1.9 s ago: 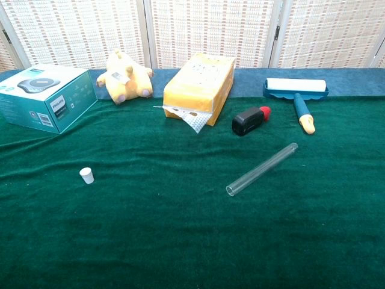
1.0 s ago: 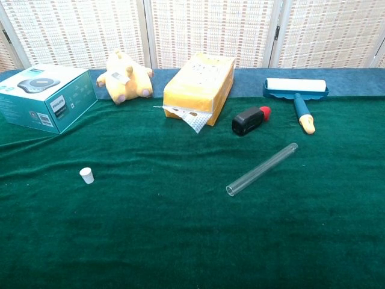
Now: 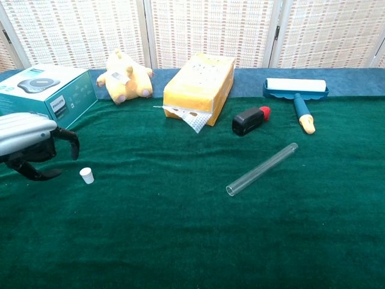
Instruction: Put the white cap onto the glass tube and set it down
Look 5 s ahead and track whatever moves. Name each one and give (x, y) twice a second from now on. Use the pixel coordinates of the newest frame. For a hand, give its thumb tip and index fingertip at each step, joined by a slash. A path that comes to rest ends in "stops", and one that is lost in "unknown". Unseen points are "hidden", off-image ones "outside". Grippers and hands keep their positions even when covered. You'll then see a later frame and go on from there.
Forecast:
white cap: (87, 175) (87, 175) (87, 175) (87, 175) (85, 171) (75, 155) (60, 155) (58, 157) (58, 157) (57, 160) (55, 159)
left robot hand: (60, 172)/(75, 158) (75, 178)/(88, 167) (81, 178)/(92, 168) (83, 179)/(92, 169) (80, 174)/(89, 166) (70, 157)/(79, 149) (55, 158)/(63, 149) (54, 160)/(62, 152) (54, 160)/(62, 152) (52, 163)/(61, 155) (50, 162)/(59, 154)
right robot hand: outside outside outside outside outside outside (319, 149)/(294, 132) (280, 173)/(262, 161) (268, 167)/(252, 157) (268, 174)/(256, 166) (264, 174)/(256, 166)

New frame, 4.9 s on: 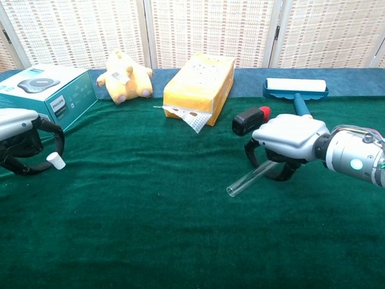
white cap: (56, 161) (52, 151) (51, 93) (67, 58) (88, 58) (102, 68) (111, 72) (112, 73) (112, 73) (113, 76) (116, 78)
clear glass tube: (262, 170) (259, 166) (238, 138) (206, 125) (175, 122) (158, 121) (154, 119) (155, 120) (156, 120) (154, 121) (151, 121)
left robot hand: (51, 164)/(60, 156) (48, 154)/(56, 145) (46, 98)/(55, 85) (61, 64)/(70, 50) (82, 64)/(92, 49) (95, 73)/(106, 59) (103, 78)/(115, 64) (105, 78)/(117, 64) (105, 78)/(117, 64) (106, 81)/(118, 68) (109, 83)/(121, 70)
right robot hand: (265, 175)/(257, 167) (263, 171)/(255, 163) (244, 146)/(237, 135) (211, 134)/(206, 124) (179, 130)/(177, 122) (162, 129)/(161, 121) (157, 127)/(156, 119) (158, 128)/(157, 120) (159, 128)/(158, 120) (157, 129)/(155, 121) (153, 129)/(151, 121)

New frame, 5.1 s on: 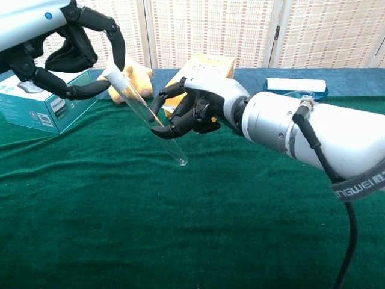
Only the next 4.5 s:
white cap: (116, 78) (118, 77) (114, 71) (130, 80) (172, 110) (196, 147) (195, 171) (190, 179) (186, 181) (186, 181)
clear glass tube: (151, 122) (150, 122) (147, 117) (166, 116) (213, 123) (239, 143) (236, 161) (232, 165) stops
left robot hand: (110, 83)/(122, 70) (112, 82)/(124, 69) (112, 85)/(138, 60) (94, 88)/(128, 38) (69, 85)/(102, 23) (54, 92)/(84, 27) (49, 101)/(78, 37) (48, 103)/(75, 38) (39, 98)/(65, 33) (14, 93)/(37, 32)
right robot hand: (152, 129)/(150, 121) (150, 129)/(149, 121) (149, 125)/(147, 117) (169, 123)/(166, 115) (214, 128)/(210, 121) (239, 148)/(234, 140) (238, 167)/(231, 157) (234, 170)/(227, 162) (237, 150)/(228, 151) (265, 114)/(250, 110)

